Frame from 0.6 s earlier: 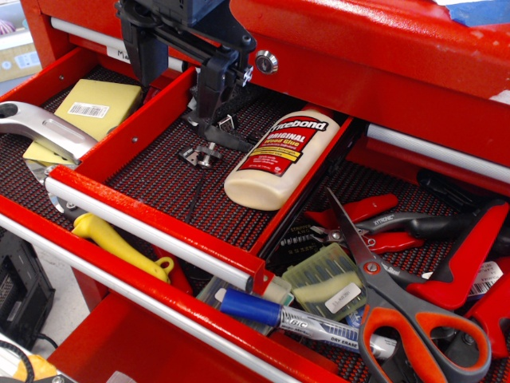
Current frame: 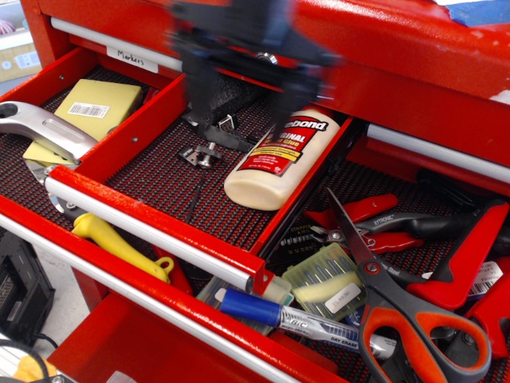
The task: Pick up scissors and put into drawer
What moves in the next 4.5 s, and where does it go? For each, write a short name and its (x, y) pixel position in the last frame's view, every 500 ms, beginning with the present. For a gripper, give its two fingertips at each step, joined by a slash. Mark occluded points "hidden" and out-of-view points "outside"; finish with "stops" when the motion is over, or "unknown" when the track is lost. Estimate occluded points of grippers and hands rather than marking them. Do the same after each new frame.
orange and gray scissors: (406, 307) (406, 307) (406, 307) (406, 307) (406, 307) (407, 310) (456, 285) (494, 252) (445, 226) (330, 188)
black robot gripper: (202, 128)/(277, 138) (266, 189)/(338, 190) (330, 251)/(399, 242) (352, 287)/(421, 272) (340, 298)/(405, 282) (357, 299)/(397, 289) (408, 270)/(440, 262) (444, 233)/(474, 227) (381, 207)/(411, 199) (268, 164)/(301, 156)

